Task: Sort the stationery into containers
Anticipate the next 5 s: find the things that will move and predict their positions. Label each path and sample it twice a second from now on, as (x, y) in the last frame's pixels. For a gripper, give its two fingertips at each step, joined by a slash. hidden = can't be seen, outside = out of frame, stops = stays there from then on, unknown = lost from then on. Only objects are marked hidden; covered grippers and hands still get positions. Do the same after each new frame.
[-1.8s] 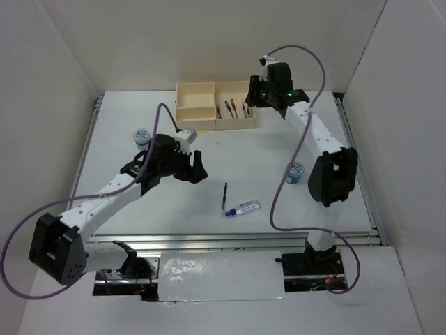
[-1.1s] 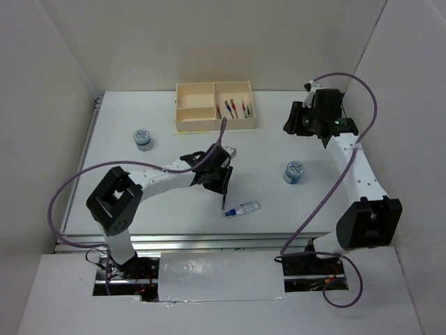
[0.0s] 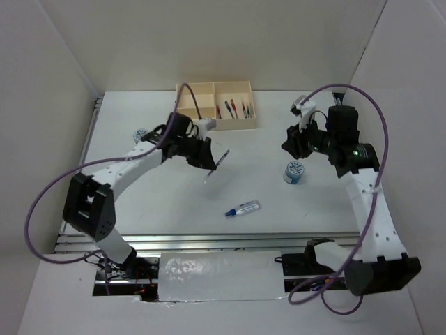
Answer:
dark purple pen: (217, 165) (213, 202) (209, 206) (208, 205) (209, 201) (228, 176) (245, 103) (244, 105) (244, 107) stops
robot's left gripper: (216, 169)/(217, 169) (211, 203)/(210, 205) (207, 205)/(207, 207) (207, 204)/(207, 206) (208, 201)/(208, 203) (181, 146)/(194, 170) (130, 126)/(151, 126) (137, 145)/(157, 147) (153, 128)/(168, 136) (164, 126)/(170, 135) (173, 130)/(176, 139)
robot's right gripper: (282, 146)/(289, 140) (258, 195)/(260, 171) (238, 211)/(237, 197) (228, 210)/(227, 198) (225, 200)/(225, 199) (237, 179)/(238, 178) (248, 109)/(249, 108) (240, 99)/(241, 99) (232, 105)/(244, 104) (249, 90)/(260, 89) (265, 99)/(276, 96)

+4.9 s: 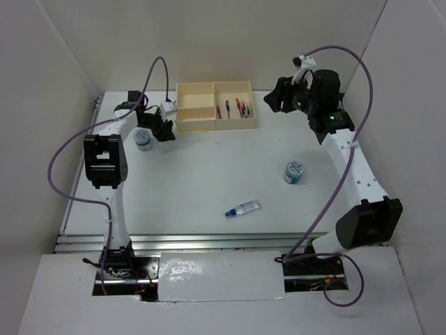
yellow pen: (192, 133) (188, 144) (183, 146) (186, 147) (187, 147) (184, 147) (181, 152) (197, 172) (206, 198) stops
robot's left gripper: (172, 129)/(176, 139) (174, 132)/(177, 141) (172, 136)/(177, 148) (176, 135)/(189, 141) (180, 145)/(191, 144) (179, 149)/(185, 149) (176, 164)/(178, 164) (194, 181)/(195, 183) (195, 195)/(195, 197) stops
robot's right gripper: (265, 98)/(276, 95) (267, 106)/(278, 102) (265, 110)/(276, 106) (263, 122)/(273, 117) (264, 124)/(275, 120) (266, 126)/(276, 123) (262, 132)/(270, 126) (247, 153)/(250, 143) (233, 194)/(233, 187) (227, 202)/(227, 193) (223, 197)/(223, 195)

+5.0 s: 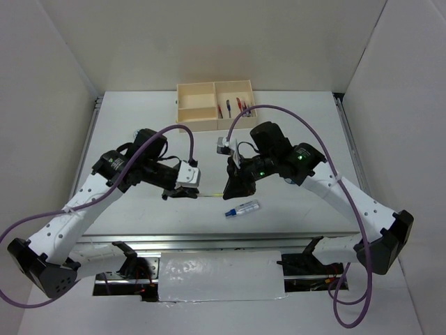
yellow pen: (208, 195) (210, 190) (234, 123) (234, 89) hidden (240, 106) stops
clear bottle with blue cap: (242, 209) (242, 209) (242, 209) (242, 209) (242, 209) (242, 209) (242, 209) (231, 191) (209, 150) hidden (195, 117)
robot's left gripper: (199, 194)/(198, 197) (192, 158)/(198, 184) (143, 117)/(165, 126) (156, 141)/(176, 149) (184, 156)/(198, 170) (228, 183)/(239, 201) (241, 200)/(249, 217) (230, 201)/(233, 208) (201, 107)/(204, 116) (190, 111)/(190, 120) (193, 106)/(193, 115)
robot's right gripper: (223, 196)/(223, 195) (227, 190)/(227, 189) (244, 122)/(245, 121) (237, 102)/(238, 102) (233, 102)/(246, 101) (303, 103)/(323, 98) (306, 154)/(324, 151) (304, 154)/(322, 151) (301, 152)/(318, 149) stops

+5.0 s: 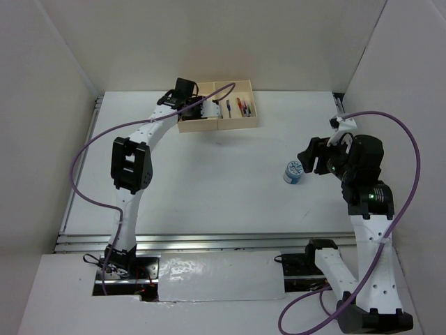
round blue patterned jar: hidden hidden (143, 139) (143, 139) (143, 139) (143, 139) (143, 140) (148, 142) (161, 140) (161, 130) (178, 93)
robot's left gripper: (192, 106)/(193, 115) (195, 104)/(196, 116) (172, 84)/(183, 99) (113, 129)/(133, 134) (128, 134)/(147, 137) (132, 135)/(151, 138) (135, 134)/(150, 137) (142, 135)/(156, 138) (155, 134)/(169, 139) (154, 130)/(168, 134) (166, 81)/(182, 87)
robot's right gripper: (299, 154)/(316, 151) (299, 155)/(318, 152) (298, 162)/(319, 158) (296, 164)/(315, 161) (296, 165)/(315, 162) (296, 165)/(315, 162) (295, 166)/(315, 162) (295, 166)/(315, 162) (295, 167)/(314, 164) stops

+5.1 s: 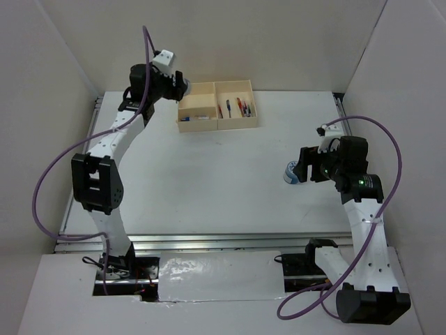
round blue patterned jar: (181, 87) (187, 93) hidden hidden hidden hidden (187, 100) stops
round blue patterned jar: (293, 172) (293, 172) (293, 172) (293, 172) (293, 172) (293, 172) (293, 172) (293, 172) (293, 172) (279, 166) (237, 147)
robot's left gripper: (170, 80)/(186, 86) (179, 86)/(194, 90) (178, 84)/(193, 89) (180, 93)/(194, 98) (179, 92)/(193, 97) (176, 92)/(193, 97) (175, 85)/(194, 91) (136, 71)/(159, 76) (120, 113)/(142, 115) (116, 117)/(138, 119) (120, 131)/(140, 133)
robot's right gripper: (294, 170)/(313, 166) (294, 172)/(313, 169) (294, 175)/(313, 172) (293, 177)/(312, 175) (293, 177)/(311, 175) (293, 177)/(311, 175) (292, 178)/(311, 176) (289, 179)/(310, 176) (283, 172)/(302, 169) (272, 165)/(286, 159) (216, 136)/(227, 127)

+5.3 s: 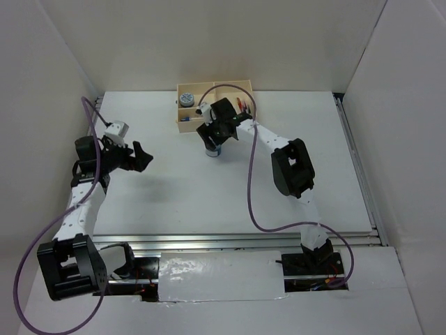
round blue patterned jar: (213, 146) (213, 145) (213, 145) (213, 145) (213, 145) (213, 145) (210, 141) (199, 107) (199, 87) (204, 89) (204, 91)
robot's left gripper: (134, 150)/(152, 156) (181, 158)/(194, 170) (200, 147)/(212, 159) (206, 137)/(218, 150) (209, 133)/(221, 144) (209, 135)/(221, 145) (208, 136)/(219, 144) (194, 94)/(207, 101) (193, 80)/(206, 85) (198, 80)/(211, 85) (198, 81)/(212, 86)
robot's right gripper: (208, 147)/(218, 138) (213, 140)/(230, 129) (252, 126)/(272, 119) (258, 128)/(277, 123) (260, 128)/(279, 123) (261, 130)/(281, 125) (262, 134)/(281, 130) (262, 142)/(281, 138) stops

